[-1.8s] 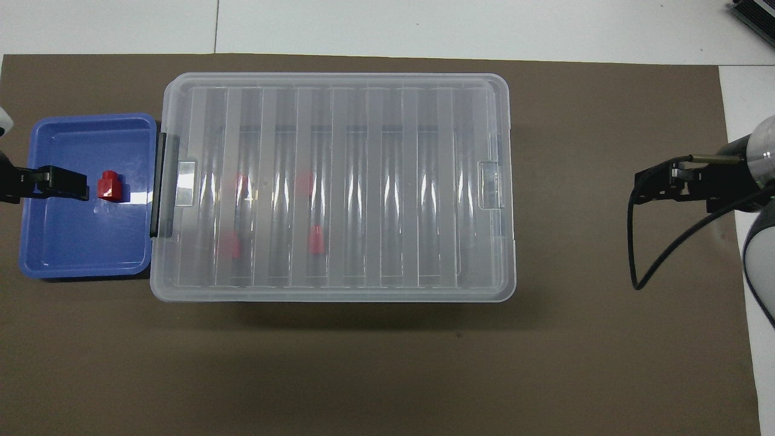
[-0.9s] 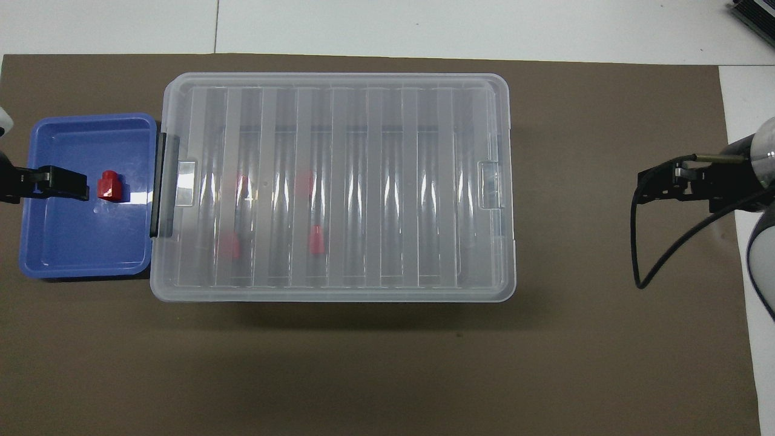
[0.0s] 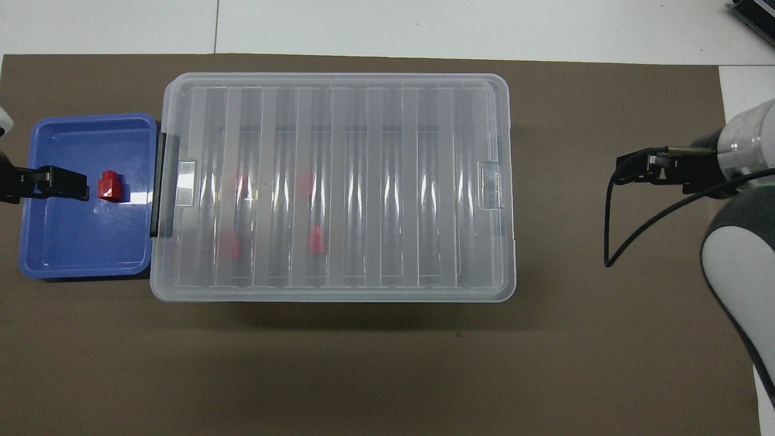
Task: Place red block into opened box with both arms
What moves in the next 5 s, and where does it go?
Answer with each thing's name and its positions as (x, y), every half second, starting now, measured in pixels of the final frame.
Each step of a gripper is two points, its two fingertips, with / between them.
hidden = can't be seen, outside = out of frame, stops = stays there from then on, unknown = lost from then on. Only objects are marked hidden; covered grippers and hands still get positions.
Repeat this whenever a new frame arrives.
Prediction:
clear ribbed plastic lid: (335, 185) (335, 185) (335, 185) (335, 185) (336, 185) (365, 185) (410, 185) (446, 185) (455, 185) stops
robot's left gripper: (80, 192)/(15, 195) (80, 192)/(15, 195) (81, 195)/(15, 199) (81, 195)/(15, 198) (92, 187)/(29, 198) (120, 183)/(61, 196) (123, 162)/(68, 172) (115, 164)/(69, 171) (141, 173)/(100, 176) (126, 176)/(85, 178) (122, 180)/(98, 180)
robot's right gripper: (671, 185)/(610, 176) (607, 177)/(551, 170) (548, 186)/(497, 179) (544, 199)/(497, 193) (544, 211)/(501, 207) (571, 205)/(525, 205) (622, 205)/(572, 216) (652, 201)/(606, 221) (662, 200)/(617, 221) (665, 203)/(612, 217) (643, 205)/(582, 203)

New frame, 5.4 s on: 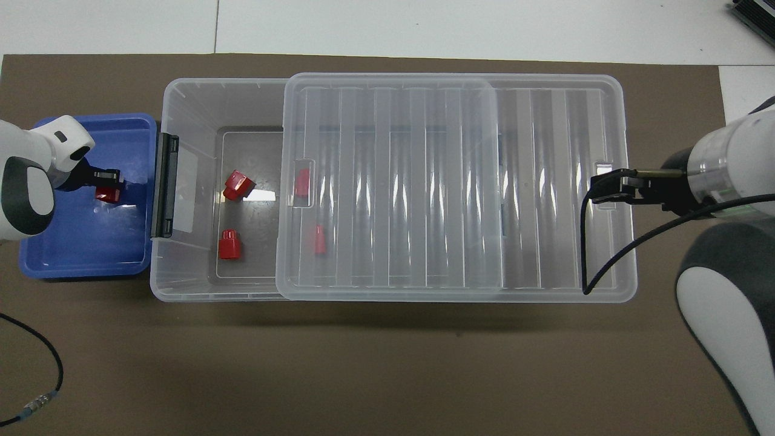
red block: (109, 189) (116, 176) (190, 154) (242, 180) (259, 203) (264, 216) stops
robot's left gripper: (117, 183)/(102, 182) (123, 154)/(105, 156) (202, 142)/(185, 149) (273, 164)/(256, 170) (265, 195)/(249, 200) (270, 210)/(255, 215) (271, 213)/(256, 218) (272, 213)/(257, 218) (274, 211)/(257, 217) (280, 198)/(238, 213) (255, 189)/(204, 203)
robot's right gripper: (670, 205)/(604, 199) (695, 216)/(624, 208) (693, 217)/(622, 210) (695, 219)/(624, 211) (692, 216)/(622, 209) (686, 213)/(618, 205) (693, 214)/(626, 205) (708, 202)/(645, 194) (707, 195)/(662, 189) (689, 191)/(670, 188) (671, 186)/(670, 186)

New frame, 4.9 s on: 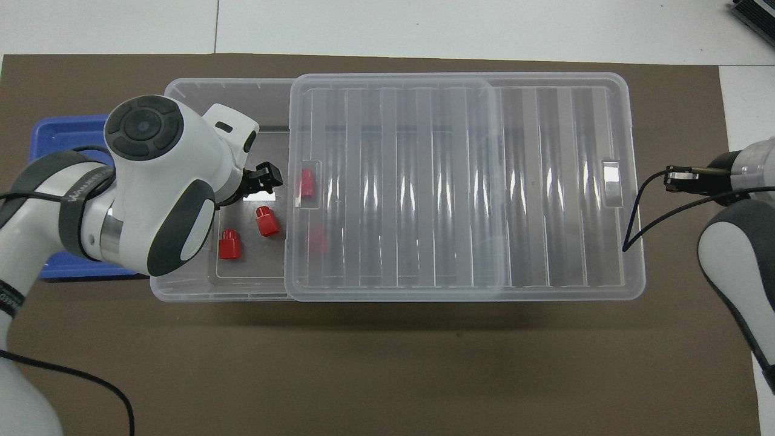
clear ribbed plastic lid: (463, 185) (463, 185) (459, 185) (429, 185) (389, 185) (355, 185) (340, 185) stops
robot's left gripper: (266, 186)/(218, 202) (151, 182)/(90, 185) (83, 188)/(22, 184) (58, 186)/outside (71, 183)/(9, 182) (81, 179)/(19, 175) (52, 176)/outside (56, 179)/outside (49, 179)/outside stops
robot's right gripper: (673, 186)/(672, 186) (666, 186)/(666, 186) (646, 187)/(645, 187) (614, 192)/(613, 192) (568, 198)/(568, 198) (535, 209)/(535, 209) (522, 212)/(522, 212) (517, 214)/(517, 214) (559, 209)/(557, 209) (656, 203)/(613, 203) (682, 202)/(615, 198)

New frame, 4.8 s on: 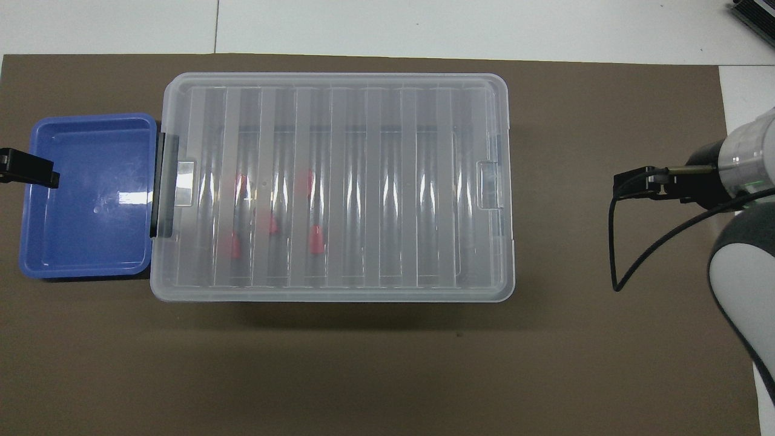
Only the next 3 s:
robot's right gripper: (684, 197)/(620, 193) (675, 209)/(608, 203) (675, 213)/(608, 204) (677, 214)/(610, 205) (678, 214)/(611, 205) (679, 211)/(612, 202) (691, 209)/(624, 198)

